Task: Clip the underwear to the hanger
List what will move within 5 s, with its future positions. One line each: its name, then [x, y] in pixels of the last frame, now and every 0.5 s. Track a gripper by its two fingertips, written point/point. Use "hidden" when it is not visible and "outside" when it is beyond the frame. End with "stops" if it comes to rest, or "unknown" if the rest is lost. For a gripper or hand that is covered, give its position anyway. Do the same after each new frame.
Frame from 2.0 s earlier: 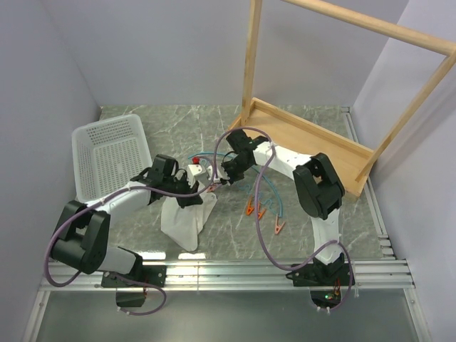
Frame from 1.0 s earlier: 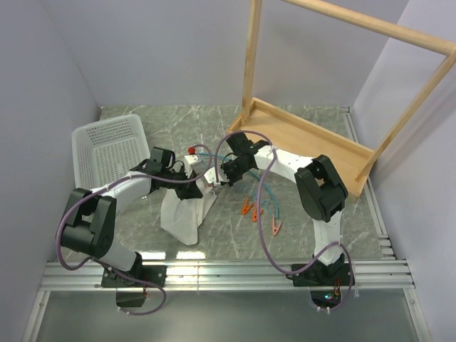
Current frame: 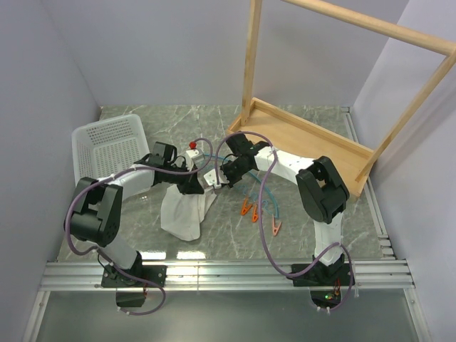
blue hanger with orange clips: [239, 188] [238, 188] [235, 188] [232, 187] [232, 187] [232, 187] [232, 187] [233, 187] [228, 183] stops
robot's left gripper: [204, 192]/[204, 192] [204, 192]/[204, 192] [205, 190]/[205, 190] [202, 186]/[204, 190] [189, 166]/[194, 172] [184, 145]/[192, 153] [184, 145]/[192, 153] [183, 146]/[191, 155] [195, 147]/[199, 161] [205, 153]/[207, 166] [198, 154]/[200, 164]
robot's right gripper: [219, 183]/[219, 183] [219, 185]/[218, 184] [221, 189]/[216, 182] [221, 185]/[213, 171] [225, 168]/[228, 155] [254, 185]/[260, 180] [257, 184]/[258, 183] [258, 182]/[258, 182] [250, 170]/[250, 170] stops

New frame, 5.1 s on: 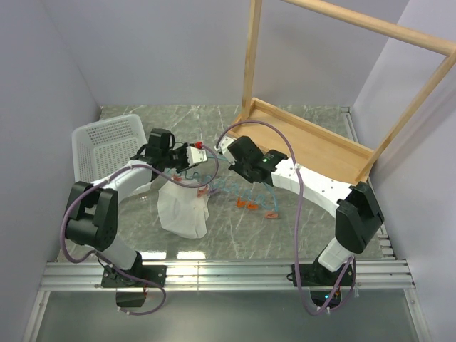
white underwear: [183, 208] [183, 208] [184, 209] [186, 208] [186, 210] [209, 186] [242, 162] [290, 122] [316, 101] [306, 85] [318, 81]
blue hanger with orange clips: [229, 181] [229, 180] [226, 175] [227, 173] [228, 174] [246, 165] [281, 153] [326, 123] [335, 96] [337, 74] [341, 70]
robot's left gripper: [198, 157]/[199, 163] [198, 160]/[198, 160] [194, 156]/[194, 157] [196, 152]/[196, 153] [194, 152]/[196, 157] [177, 116]/[191, 131] [169, 113]/[186, 127] [165, 114]/[186, 130] [160, 121]/[183, 133] [157, 125]/[180, 136] [156, 128]/[180, 137]
robot's right gripper: [250, 171]/[250, 171] [248, 174]/[251, 170] [247, 171]/[261, 161] [247, 182]/[254, 177] [250, 178]/[251, 177] [267, 170]/[267, 169] [295, 168]/[296, 168] [336, 136]/[337, 136] [339, 105]/[341, 106] [339, 79]/[341, 79] [344, 74]/[345, 74]

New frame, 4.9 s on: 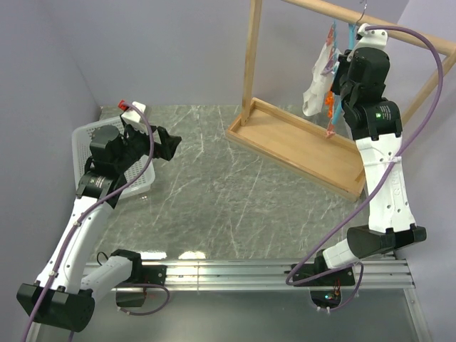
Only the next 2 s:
white underwear: [318, 81] [313, 86] [318, 89] [315, 97] [313, 95]
blue hanger with orange clips: [341, 69] [341, 76] [341, 79] [344, 83] [344, 82]
robot's left gripper: [156, 127]/[180, 137] [157, 131]/[180, 140] [159, 135]/[181, 144] [159, 139]/[181, 147] [157, 147]/[180, 153]
robot's right gripper: [343, 74]/[345, 74] [341, 82]/[343, 83] [335, 85]/[347, 87] [337, 95]/[366, 99] [324, 127]/[354, 122]

